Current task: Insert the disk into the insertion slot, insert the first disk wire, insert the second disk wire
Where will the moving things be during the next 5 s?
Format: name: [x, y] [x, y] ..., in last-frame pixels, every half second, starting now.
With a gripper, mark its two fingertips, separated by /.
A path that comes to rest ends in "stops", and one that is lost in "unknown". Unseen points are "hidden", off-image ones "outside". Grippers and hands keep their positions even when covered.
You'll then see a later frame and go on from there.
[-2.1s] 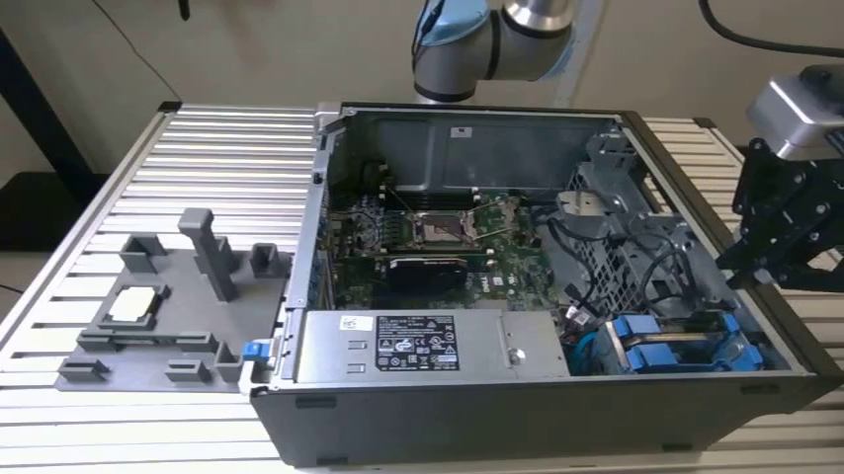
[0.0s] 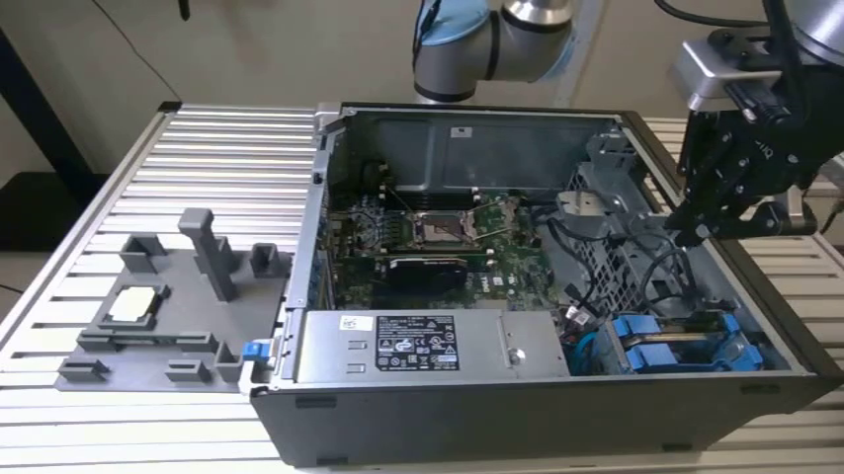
gripper: [671, 228]/[679, 243] [650, 227]/[657, 243] [636, 224]/[642, 239] [630, 221]/[637, 237] [628, 223]/[634, 238] [621, 223]/[628, 239] [616, 226]/[623, 242] [611, 228]/[619, 244] stops

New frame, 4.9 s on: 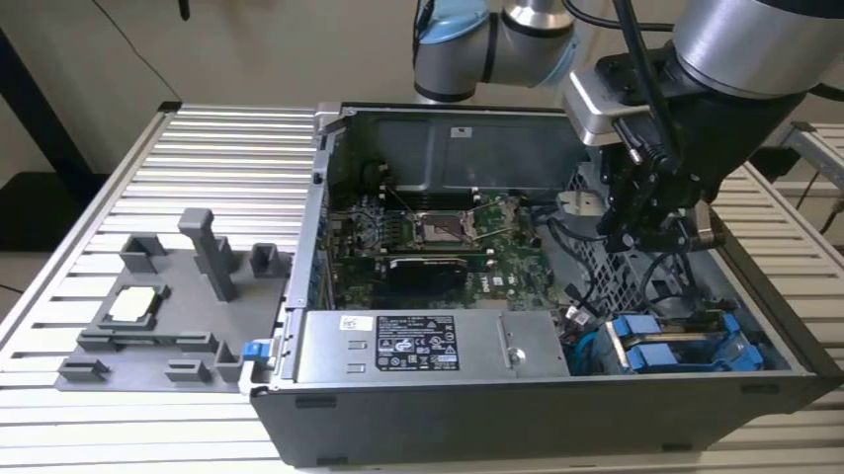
black disk wire: [600, 237] [600, 237] [600, 237] [600, 237] [601, 238] [603, 241] [607, 247] [612, 253] [616, 258] [619, 263] [621, 266]
gripper: [607, 233]/[615, 249] [607, 234]/[614, 248] [609, 237]/[613, 244] [609, 238]/[612, 244] [609, 238]/[612, 244] [615, 244]/[618, 250] [624, 255]/[627, 261] [634, 268]/[638, 274] [641, 278]/[645, 285] [648, 285]/[651, 291] [648, 291]/[652, 298]

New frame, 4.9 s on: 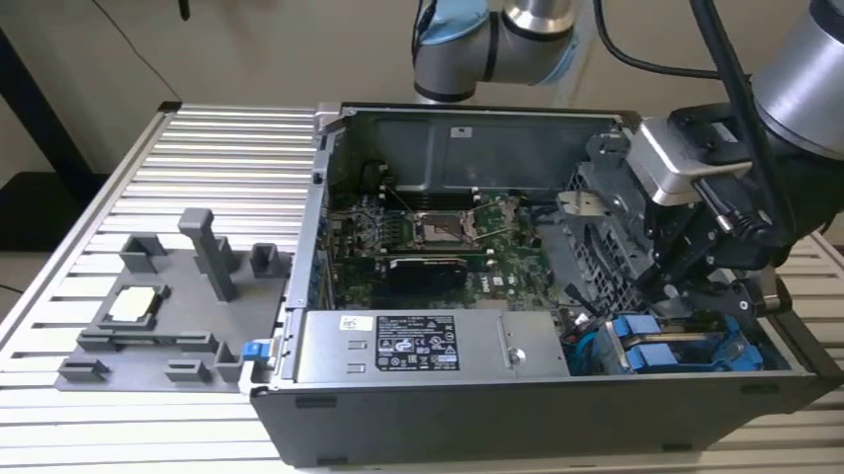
black disk wire: [621, 266] [623, 266] [627, 267] [633, 269] [637, 271] [641, 274] [643, 277] stops
gripper: [648, 291]/[651, 297] [648, 293]/[652, 299] [652, 292]/[655, 299] [664, 293]/[667, 300] [668, 296]/[671, 302] [670, 300]/[674, 306] [671, 304]/[675, 311] [673, 307]/[677, 313] stops

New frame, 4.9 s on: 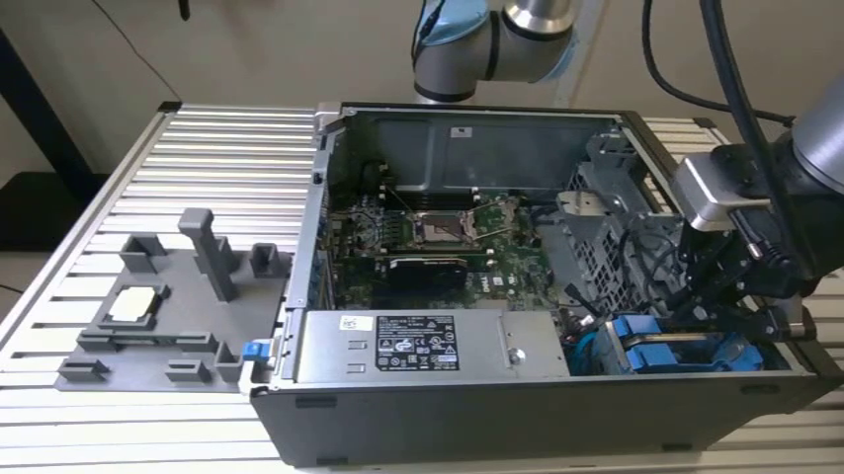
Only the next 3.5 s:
gripper: [678, 310]/[681, 317] [679, 313]/[682, 319] [678, 315]/[681, 321] [678, 315]/[681, 321] [677, 311]/[683, 325] [684, 302]/[692, 317] [697, 289]/[704, 304] [701, 286]/[709, 301]

